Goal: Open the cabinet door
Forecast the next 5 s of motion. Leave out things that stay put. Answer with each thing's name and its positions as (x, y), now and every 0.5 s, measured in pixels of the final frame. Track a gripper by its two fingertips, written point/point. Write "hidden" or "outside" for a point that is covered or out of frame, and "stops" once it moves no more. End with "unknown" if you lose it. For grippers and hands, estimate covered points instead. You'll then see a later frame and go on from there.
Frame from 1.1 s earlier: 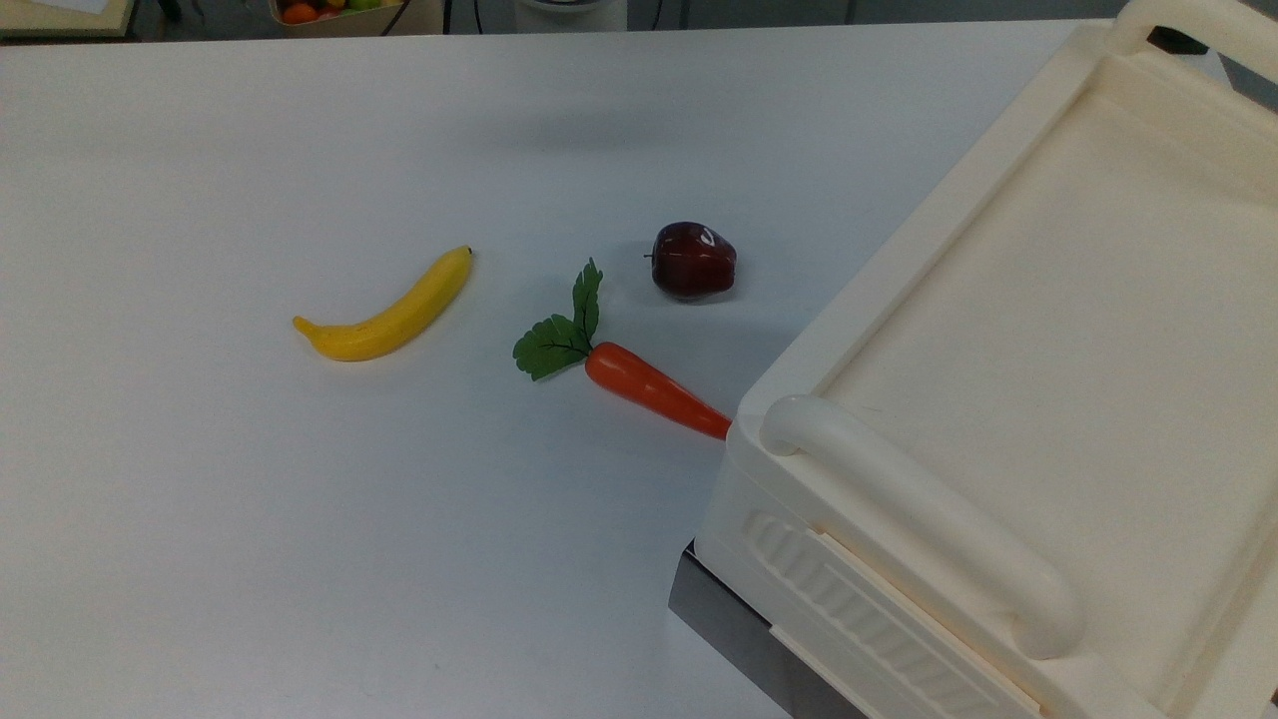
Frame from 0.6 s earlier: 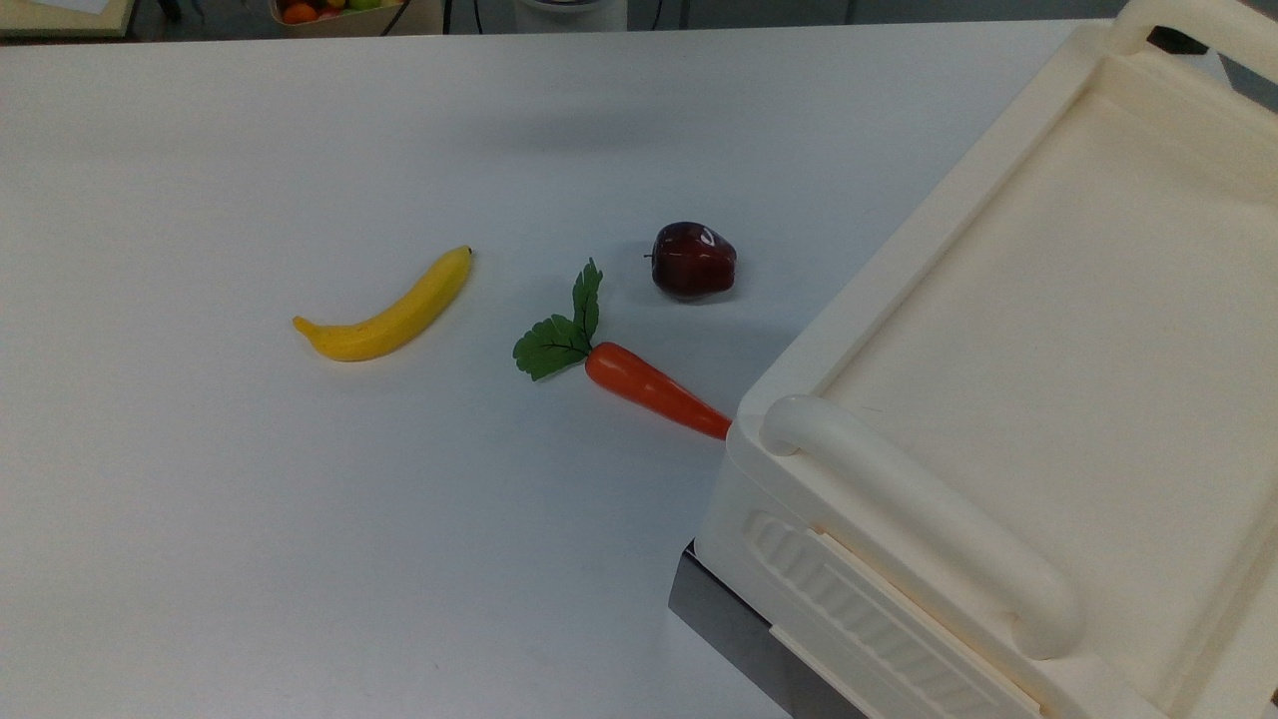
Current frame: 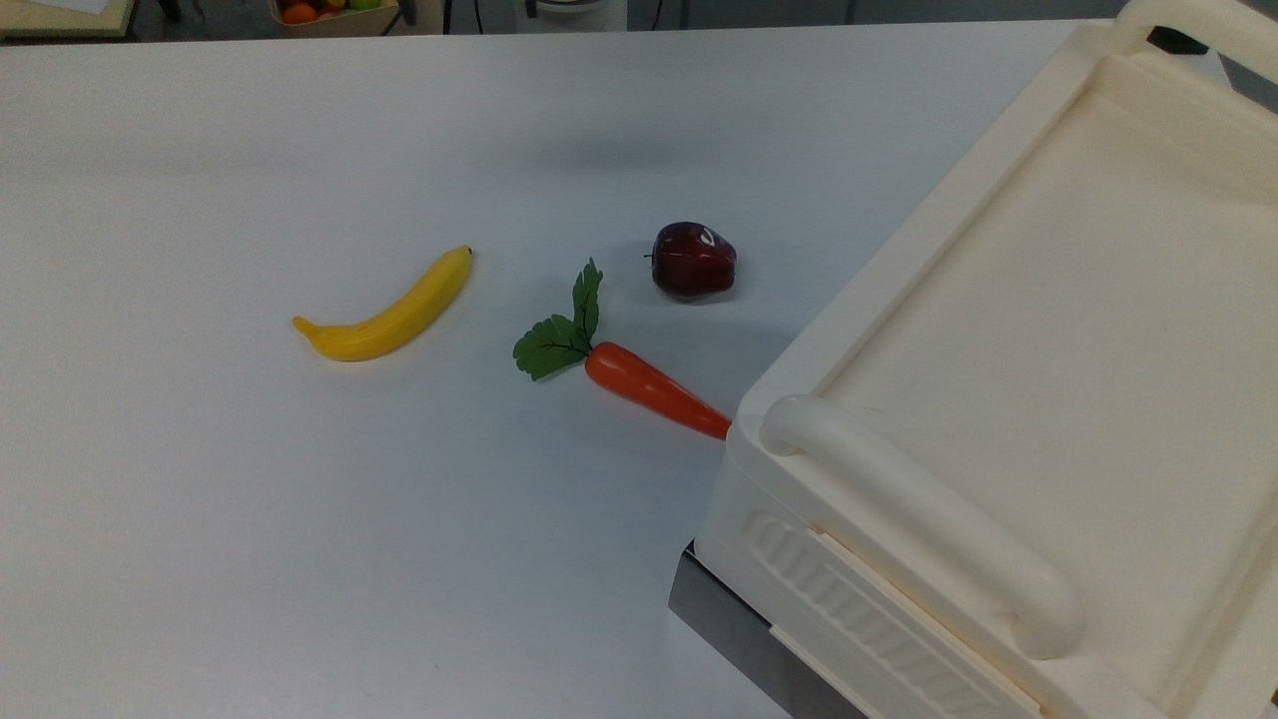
gripper: (424, 17)/(535, 8) (577, 63)/(692, 27) (762, 106)/(869, 54) (896, 161)/(989, 104) (905, 193)/(966, 154) (938, 185)/(964, 167) (948, 183)/(960, 174) (948, 183)/(960, 174) (916, 162)/(928, 154) (869, 136)/(924, 97) (816, 51)/outside

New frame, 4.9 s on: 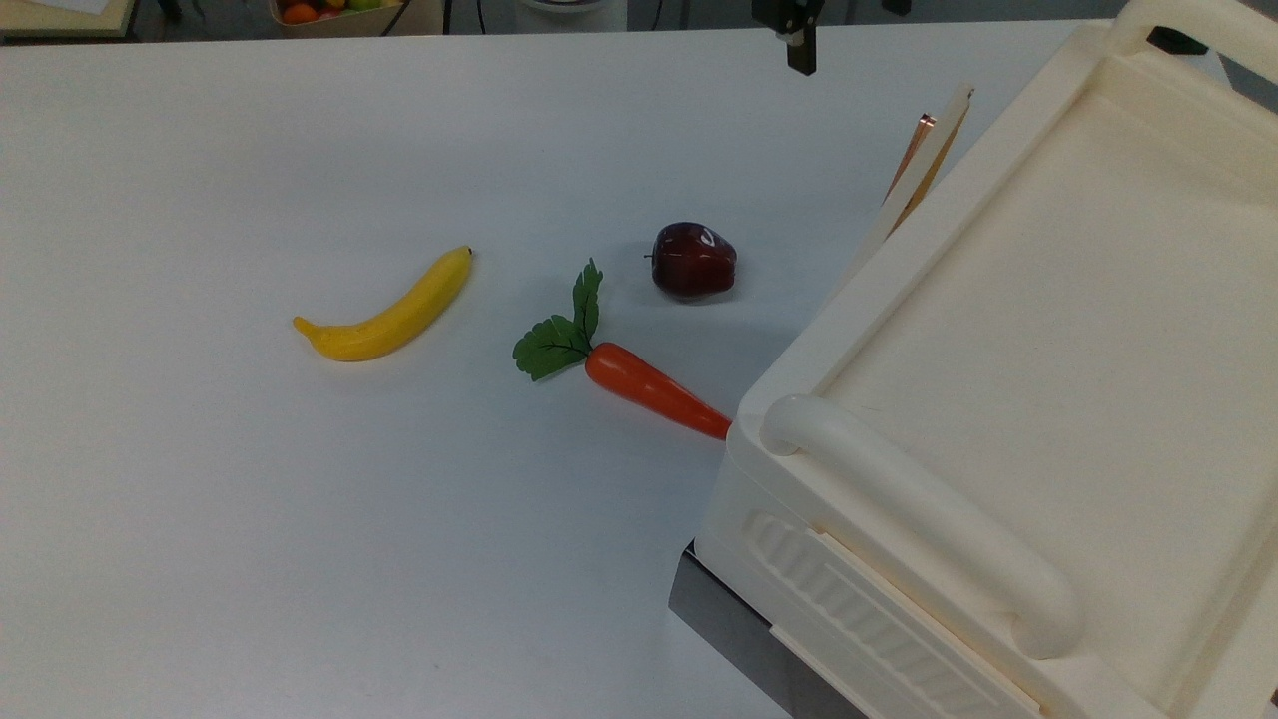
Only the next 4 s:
white cabinet door with copper handle: (847, 290) (839, 287) (831, 283) (822, 281) (758, 266) (688, 273) (638, 292) (612, 305) (605, 310)
gripper: (811, 62)/(898, 5) (906, 50)/outside (983, 101)/(1075, 42) (957, 105)/(1048, 46) (832, 87)/(932, 33) (681, 111)/(793, 69) (598, 110)/(712, 79) (521, 135)/(638, 120) (460, 135)/(570, 131)

